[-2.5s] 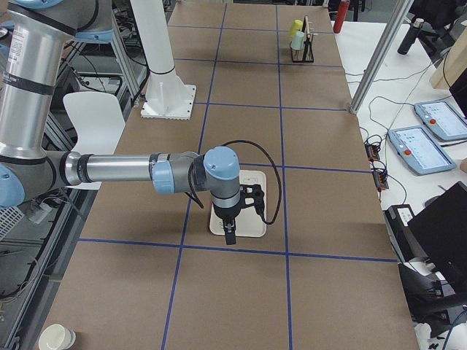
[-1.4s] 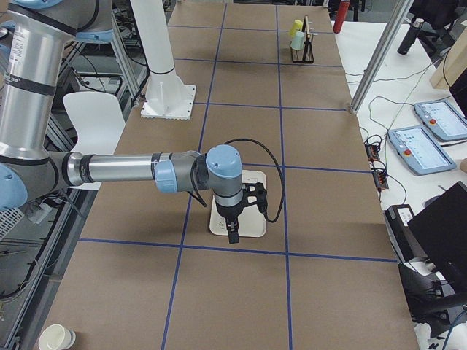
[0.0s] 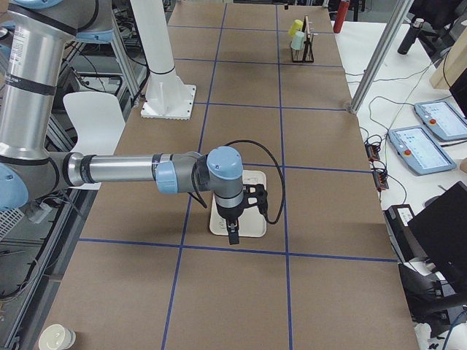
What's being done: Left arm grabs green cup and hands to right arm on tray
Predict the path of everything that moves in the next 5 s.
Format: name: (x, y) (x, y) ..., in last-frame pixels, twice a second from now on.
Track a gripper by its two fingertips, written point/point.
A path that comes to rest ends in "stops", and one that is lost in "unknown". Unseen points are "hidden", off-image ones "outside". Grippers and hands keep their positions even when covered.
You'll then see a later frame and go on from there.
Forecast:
robot's left gripper: (288, 2)/(286, 9) (298, 17)/(296, 24) (299, 27)/(297, 35) (299, 31)/(297, 39) (299, 33)/(297, 40) (299, 34)/(297, 41) (299, 36)/(297, 41) (302, 29)/(301, 34) (304, 19)/(302, 24) (302, 20)/(302, 24) (298, 28)/(299, 31)
robot's right gripper: (232, 217)/(235, 241) (232, 217)/(235, 241) (234, 217)/(236, 241) (234, 217)/(237, 241) (234, 217)/(237, 241) (234, 217)/(237, 241) (234, 217)/(237, 241) (234, 217)/(237, 241) (235, 215)/(238, 239) (246, 202)/(246, 226) (261, 178)/(259, 201)

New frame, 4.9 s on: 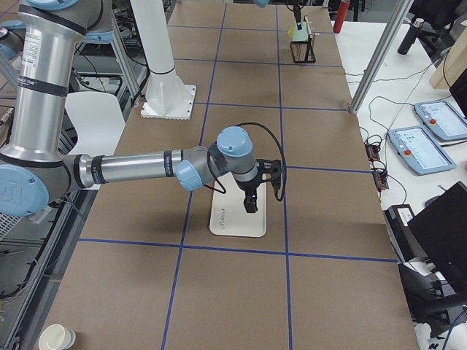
pale green cup: (300, 32) (295, 37) (285, 39) (270, 40) (256, 41) (247, 41) (243, 41) stops
robot's left gripper: (299, 26)/(300, 29) (294, 34)/(296, 33) (282, 41)/(285, 37) (267, 43)/(270, 37) (253, 44)/(256, 35) (246, 40)/(250, 30) (241, 42)/(245, 32) (240, 43)/(244, 34) stops
robot's right gripper: (256, 186)/(255, 209) (269, 155)/(265, 178) (269, 126)/(265, 148) (261, 101)/(259, 124) (251, 72)/(250, 94) (240, 51)/(239, 71) (238, 40)/(236, 59) (241, 32)/(238, 51) (242, 28)/(239, 47) (243, 27)/(240, 46) (244, 27)/(241, 43)

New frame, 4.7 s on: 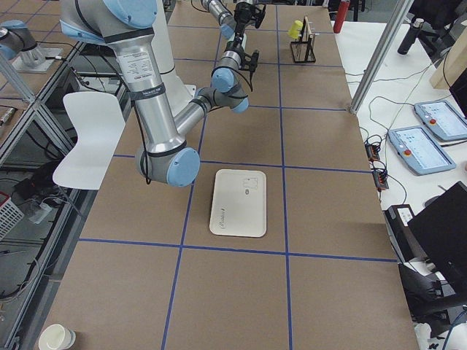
pale green cup: (240, 42) (240, 42) (244, 46) (252, 53) (260, 60) (265, 82) (271, 104) (273, 125) (258, 147) (249, 174) (246, 184)
robot's left gripper: (237, 44)/(241, 35) (236, 44)/(240, 35) (236, 44)/(241, 30) (238, 43)/(243, 27) (242, 43)/(247, 29) (255, 42)/(259, 34) (271, 42)/(274, 39) (283, 35)/(284, 37) (284, 12)/(280, 18) outside/(271, 1) outside
robot's right gripper: (243, 26)/(240, 45) (243, 30)/(241, 39) (243, 34)/(242, 39) (245, 40)/(245, 41) (260, 52)/(260, 53) (275, 69)/(275, 69) (283, 92)/(283, 93) (275, 117)/(275, 118) (259, 140)/(259, 141) (249, 168)/(249, 169) (243, 185)/(243, 186)

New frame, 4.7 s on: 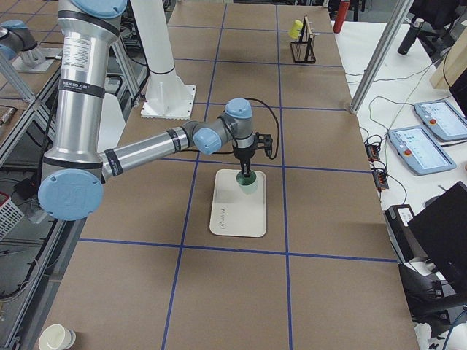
robot's right gripper: (247, 177)/(247, 177) (242, 186)/(242, 187) (242, 183)/(242, 184) (244, 174)/(244, 180) (247, 159)/(247, 174) (253, 165)/(255, 184) (253, 196)/(259, 219) (237, 224)/(241, 250) (227, 232)/(230, 259) (226, 233)/(227, 261) (225, 234)/(226, 262)

